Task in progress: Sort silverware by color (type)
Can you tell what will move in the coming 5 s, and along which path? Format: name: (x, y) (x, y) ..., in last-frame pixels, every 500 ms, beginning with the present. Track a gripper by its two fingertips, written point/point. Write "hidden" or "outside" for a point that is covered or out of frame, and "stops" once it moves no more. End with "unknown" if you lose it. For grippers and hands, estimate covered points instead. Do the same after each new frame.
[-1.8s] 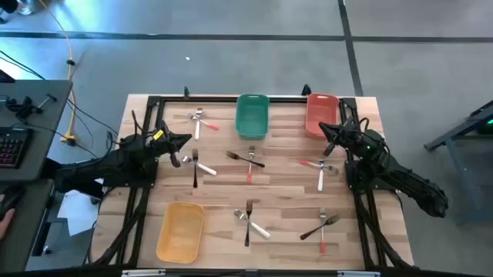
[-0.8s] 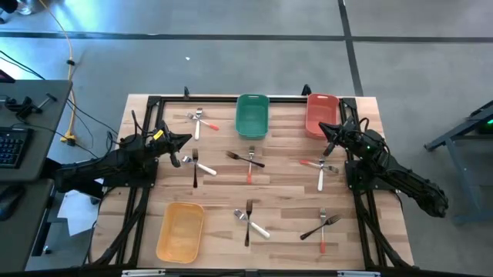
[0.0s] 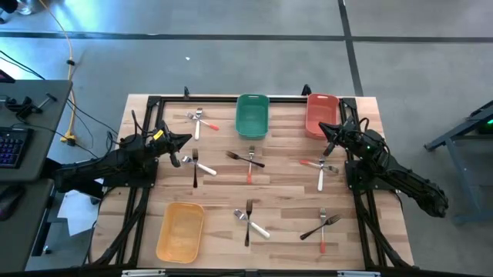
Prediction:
white-handled spoon: (199, 165) (199, 165) (199, 165) (199, 165) (199, 165) (200, 165) (199, 165) (197, 168) (203, 163) (226, 150) (236, 139)
robot's left gripper: (192, 135)/(192, 136) (190, 145)/(190, 145) (203, 161)/(203, 161) (202, 161)/(202, 164) (203, 160)/(202, 165) (203, 160)/(202, 165) (201, 161)/(200, 166) (198, 164)/(196, 169) (204, 165)/(203, 166) (230, 153)/(230, 154) (248, 114)/(248, 115)

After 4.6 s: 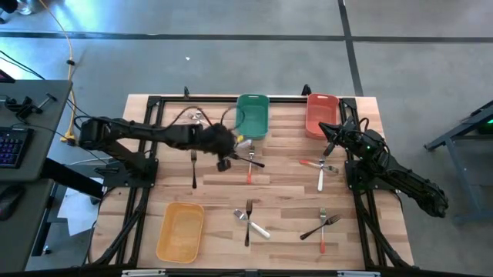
white-handled spoon: (232, 147) (238, 137) (243, 127) (249, 117) (246, 120) stops
robot's left gripper: (236, 148)/(236, 149) (251, 112)/(252, 112) (253, 119)/(254, 119) (249, 118)/(250, 119) (248, 117)/(248, 118) (242, 114)/(242, 114) (221, 146)/(221, 146) (211, 160)/(211, 160) stops
robot's right gripper: (319, 124)/(319, 124) (319, 124)/(319, 124) (319, 124)/(319, 124) (319, 124)/(319, 124) (319, 124)/(319, 124) (319, 124)/(319, 124) (319, 124)/(319, 124) (319, 124)/(319, 124) (320, 123)/(320, 123) (315, 131)/(315, 131) (306, 146)/(306, 146)

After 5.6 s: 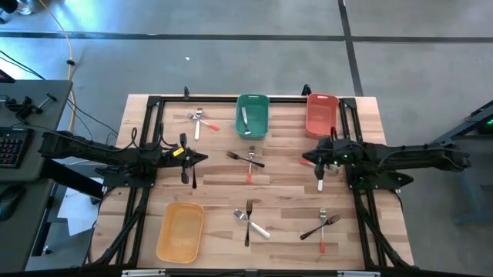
red-handled spoon: (319, 166) (319, 166) (319, 166) (317, 168) (314, 151) (320, 116) (320, 117) stops
robot's left gripper: (208, 157)/(208, 157) (208, 157)/(208, 157) (208, 156)/(208, 156) (208, 157)/(208, 157) (208, 156)/(208, 156) (208, 156)/(208, 156) (207, 154)/(207, 154) (207, 154)/(207, 154) (207, 154)/(207, 154) (208, 155)/(208, 155) (226, 160)/(226, 160)
robot's right gripper: (302, 156)/(302, 156) (306, 163)/(307, 161) (308, 168)/(310, 163) (309, 167)/(309, 166) (303, 146)/(303, 146) (317, 110)/(317, 110) (321, 110)/(321, 110) (317, 112)/(319, 111) (317, 109)/(319, 108) (296, 132)/(296, 132) (291, 137)/(291, 137)

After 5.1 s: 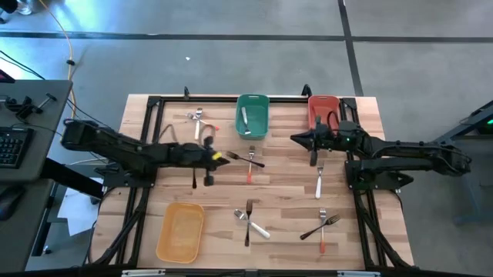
black fork: (245, 159) (245, 159) (245, 159) (245, 159) (242, 161) (234, 171) (213, 202) (195, 228) (197, 227) (190, 229) (184, 231)
robot's left gripper: (230, 162)/(230, 162) (245, 158)/(245, 161) (244, 156)/(244, 161) (243, 154)/(243, 159) (241, 160)/(241, 161) (236, 163)/(236, 163) (206, 200)/(206, 200) (185, 231)/(185, 231) (191, 232)/(191, 232) (178, 237)/(178, 237) (179, 236)/(180, 237)
robot's right gripper: (291, 138)/(291, 138) (291, 140)/(291, 139) (291, 140)/(291, 139) (291, 140)/(291, 139) (291, 140)/(291, 139) (291, 140)/(291, 139) (291, 140)/(291, 140) (291, 141)/(291, 141) (290, 148)/(290, 148) stops

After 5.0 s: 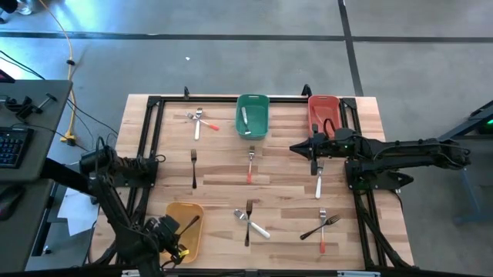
white-handled spoon: (252, 224) (252, 224) (252, 224) (252, 224) (252, 224) (252, 224) (248, 220) (246, 200) (247, 171) (256, 112) (254, 115)
robot's left gripper: (179, 236)/(180, 237) (188, 230)/(190, 233) (213, 241)/(213, 241) (241, 227)/(241, 227) (244, 212)/(244, 213) (249, 215)/(246, 222) (247, 214)/(245, 218) (245, 215)/(245, 215) (250, 171)/(250, 171) (254, 118)/(254, 118) (252, 120)/(252, 120)
robot's right gripper: (290, 149)/(290, 149) (290, 149)/(290, 149) (290, 148)/(290, 148) (290, 149)/(290, 149) (289, 164)/(289, 164) stops

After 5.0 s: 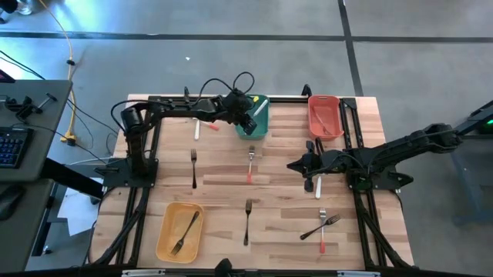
black fork: (320, 227) (320, 227) (320, 227) (320, 227) (320, 227) (320, 229) (322, 242) (324, 257) stops
robot's left gripper: (252, 120)/(252, 120) (249, 119)/(249, 119) (250, 119)/(250, 119) (247, 139)/(247, 140) (231, 168)/(231, 168) stops
robot's right gripper: (287, 167)/(287, 167) (287, 167)/(287, 167) (287, 167)/(287, 167) (287, 176)/(287, 175) (297, 200)/(297, 198) (313, 224)/(312, 217) (319, 227)/(318, 220) (319, 237)/(319, 230) (332, 263)/(333, 256) (328, 263)/(329, 257) (326, 263)/(327, 257)

